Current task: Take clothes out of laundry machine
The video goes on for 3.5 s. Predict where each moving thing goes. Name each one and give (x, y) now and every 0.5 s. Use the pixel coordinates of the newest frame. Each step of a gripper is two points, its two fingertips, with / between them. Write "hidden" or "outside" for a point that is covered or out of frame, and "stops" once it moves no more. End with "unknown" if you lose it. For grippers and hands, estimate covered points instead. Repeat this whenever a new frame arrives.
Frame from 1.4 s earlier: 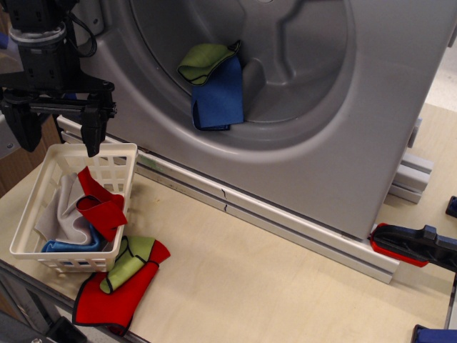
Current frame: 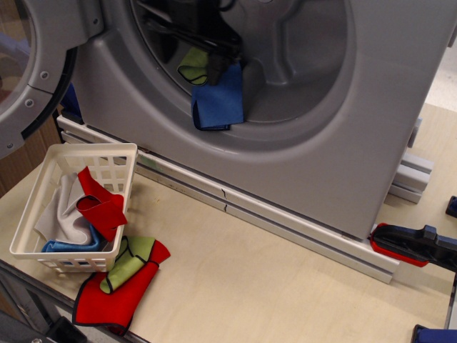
blue cloth: (218, 93) (218, 93) (221, 96) (195, 106) (169, 116) (119, 152) (83, 195) (58, 212)
green cloth with black trim: (206, 61) (207, 64) (214, 74) (188, 77) (162, 80) (110, 113) (68, 175) hidden
black robot gripper: (166, 62)/(214, 84) (185, 65)/(227, 85) (201, 77)/(229, 91) (177, 85)/(197, 95) (154, 93)/(166, 98) (103, 127)/(111, 130) (64, 188)/(74, 190) (38, 212)/(48, 211)

